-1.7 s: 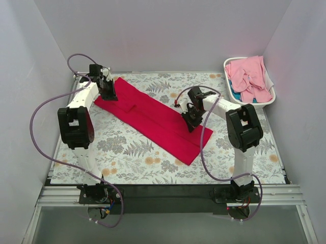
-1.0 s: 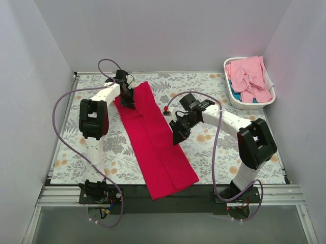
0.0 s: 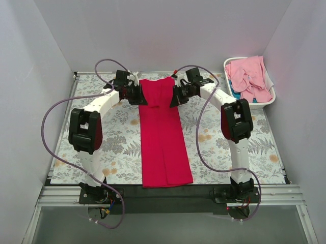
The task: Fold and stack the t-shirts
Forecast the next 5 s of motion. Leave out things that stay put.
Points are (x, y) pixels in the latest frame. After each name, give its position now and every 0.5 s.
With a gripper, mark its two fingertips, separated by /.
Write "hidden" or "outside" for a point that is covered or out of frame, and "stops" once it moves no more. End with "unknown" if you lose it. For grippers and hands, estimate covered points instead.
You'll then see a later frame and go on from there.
red t-shirt: (163, 134) (163, 133) (159, 126) (160, 122) (160, 119) stops
robot's left gripper: (147, 104)/(148, 104) (145, 115)/(146, 115) (143, 108)/(144, 108) (145, 104)/(145, 103) (146, 101)/(146, 101) (136, 93)/(141, 91) (117, 92)/(129, 105) (136, 152)/(137, 164) (140, 160)/(140, 169) stops
robot's right gripper: (170, 107)/(170, 107) (168, 110)/(168, 110) (167, 104)/(167, 104) (170, 98)/(170, 98) (171, 96)/(171, 96) (173, 81)/(183, 75) (190, 112)/(198, 97) (182, 163)/(180, 152) (180, 171)/(177, 164) (182, 171)/(179, 165) (178, 167)/(178, 166)

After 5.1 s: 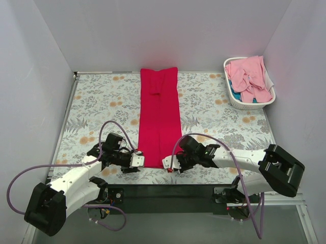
red t-shirt: (160, 118) (160, 118) (160, 118) (160, 118) (160, 118) (160, 118) (160, 118) (160, 119) (160, 120) (159, 113) (159, 106)
robot's left gripper: (142, 162)/(141, 171) (142, 162)/(140, 171) (142, 162)/(140, 171) (142, 162)/(140, 171) (142, 162)/(140, 171) (142, 160)/(140, 169) (142, 161)/(141, 168) (144, 165)/(143, 166) (143, 164)/(143, 166) (142, 139)/(142, 140) (143, 115)/(144, 116)
robot's right gripper: (177, 166)/(177, 166) (181, 171)/(179, 165) (183, 172)/(181, 166) (180, 168)/(178, 162) (179, 167)/(178, 162) (177, 162)/(177, 162) (179, 164)/(179, 164) (179, 164)/(179, 164) (180, 166)/(180, 166) (178, 144)/(178, 144) (177, 120)/(177, 120)

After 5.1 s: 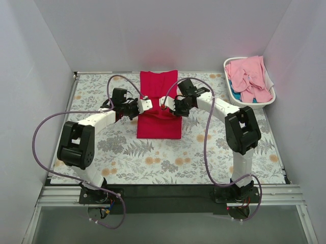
red t-shirt: (159, 105) (159, 103) (159, 103) (159, 103) (159, 103) (159, 103) (159, 103) (157, 109) (158, 129) (157, 128) (159, 138)
robot's left gripper: (143, 111)/(143, 112) (143, 105)/(143, 106) (143, 103)/(143, 104) (135, 95)/(138, 101) (140, 126)/(142, 132) (143, 134)/(144, 140) (144, 129)/(144, 132) (143, 137)/(143, 139) (140, 161)/(140, 163) (141, 118)/(141, 119) (143, 122)/(143, 123)
robot's right gripper: (176, 116)/(176, 116) (173, 107)/(173, 107) (173, 105)/(173, 105) (174, 102)/(175, 95) (177, 129)/(177, 124) (176, 134)/(176, 129) (175, 130)/(175, 130) (177, 136)/(177, 136) (181, 158)/(181, 158) (176, 124)/(176, 124) (176, 124)/(176, 124)

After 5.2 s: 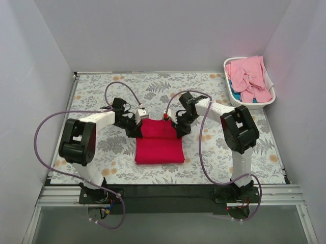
red t-shirt: (159, 142) (159, 156) (159, 158) (159, 158) (159, 158) (159, 157) (159, 161) (159, 166) (159, 167) (159, 166) (159, 163)
robot's left gripper: (142, 137)/(143, 137) (142, 148)/(144, 155) (156, 142)/(157, 149) (159, 149)/(159, 155) (160, 150)/(160, 151) (161, 140)/(161, 141) (159, 147)/(159, 149) (161, 156)/(161, 157) (161, 154)/(161, 155) (162, 143)/(162, 144) (162, 138)/(162, 140)
robot's right gripper: (178, 137)/(178, 137) (176, 145)/(177, 141) (161, 139)/(162, 139) (160, 144)/(160, 144) (160, 145)/(160, 145) (160, 146)/(160, 146) (157, 135)/(158, 135) (159, 144)/(160, 144) (160, 150)/(160, 150) stops

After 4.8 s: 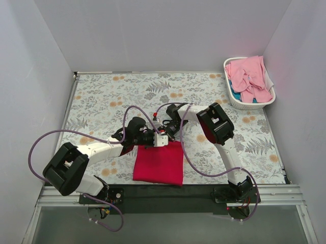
red t-shirt: (159, 164) (159, 162) (159, 160) (159, 159) (159, 158) (158, 157) (158, 156) (158, 156) (158, 156) (158, 156) (157, 152)
robot's left gripper: (162, 139)/(162, 140) (161, 139)/(161, 140) (161, 138)/(161, 139) (163, 135)/(163, 136) (161, 137)/(161, 138) (155, 130)/(156, 135) (135, 121)/(140, 125) (134, 136)/(140, 136) (136, 140)/(139, 140) (138, 137)/(139, 137) (133, 137)/(134, 137)
robot's right gripper: (160, 152)/(160, 152) (159, 145)/(159, 145) (161, 145)/(161, 145) (161, 146)/(161, 146) (163, 137)/(164, 136) (174, 120)/(177, 117) (177, 130)/(179, 129) (175, 132)/(179, 129) (174, 136)/(177, 134) (175, 136)/(176, 136) (175, 136)/(175, 136)

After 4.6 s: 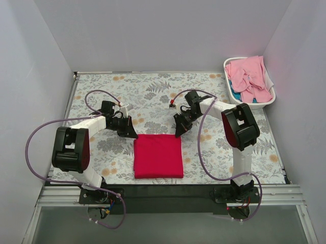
red t-shirt: (158, 156) (156, 151) (155, 147) (155, 145) stops
robot's left gripper: (138, 137)/(138, 137) (132, 137)/(133, 137) (131, 127)/(135, 127) (131, 133)/(136, 132) (132, 137)/(137, 135) (134, 137)/(137, 136) (133, 139)/(136, 138) (132, 138)/(133, 138) (131, 137)/(133, 137) (129, 143)/(134, 141) (134, 148)/(136, 147)
robot's right gripper: (175, 137)/(175, 137) (175, 135)/(175, 135) (172, 123)/(176, 120) (176, 133)/(179, 132) (174, 140)/(177, 140) (174, 140)/(175, 140) (175, 140)/(175, 140) (176, 139)/(176, 139) (175, 136)/(177, 135) (177, 142)/(180, 142) (176, 147)/(177, 147)

